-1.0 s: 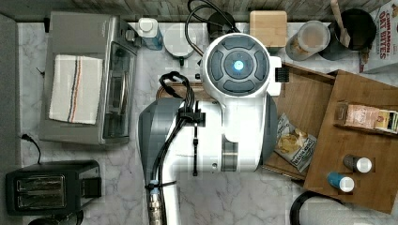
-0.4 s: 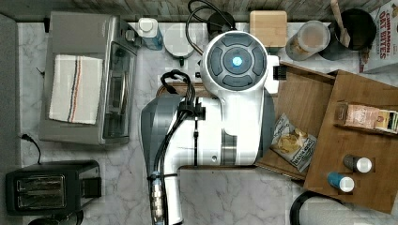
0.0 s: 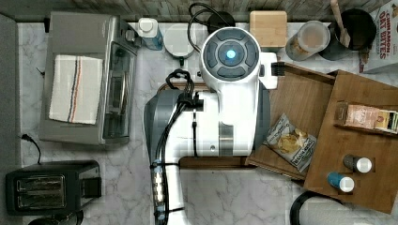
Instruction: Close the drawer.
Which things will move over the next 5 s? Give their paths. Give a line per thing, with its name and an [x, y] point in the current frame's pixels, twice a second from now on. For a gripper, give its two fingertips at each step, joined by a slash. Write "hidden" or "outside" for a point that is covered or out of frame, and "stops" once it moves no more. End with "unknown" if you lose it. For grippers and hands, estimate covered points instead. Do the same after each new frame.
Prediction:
wooden drawer with black handle: [292, 120] [292, 120] [292, 120] [292, 120] [292, 120] [292, 120] [292, 120] [302, 123] [318, 128] [336, 133] [339, 134]
bag of potato chips: [290, 143] [290, 143] [290, 143] [290, 143] [290, 143] [290, 143] [290, 143] [296, 144] [305, 145] hidden hidden
gripper: [229, 87]/[224, 83] [232, 87]/[227, 84] [232, 91]/[227, 88] [230, 86]/[224, 83] [232, 90]/[228, 88] [232, 94]/[228, 92] [240, 96]/[235, 94] [251, 99]/[247, 98] [270, 107]/[265, 106] [299, 117]/[294, 115] [304, 120]/[300, 118]

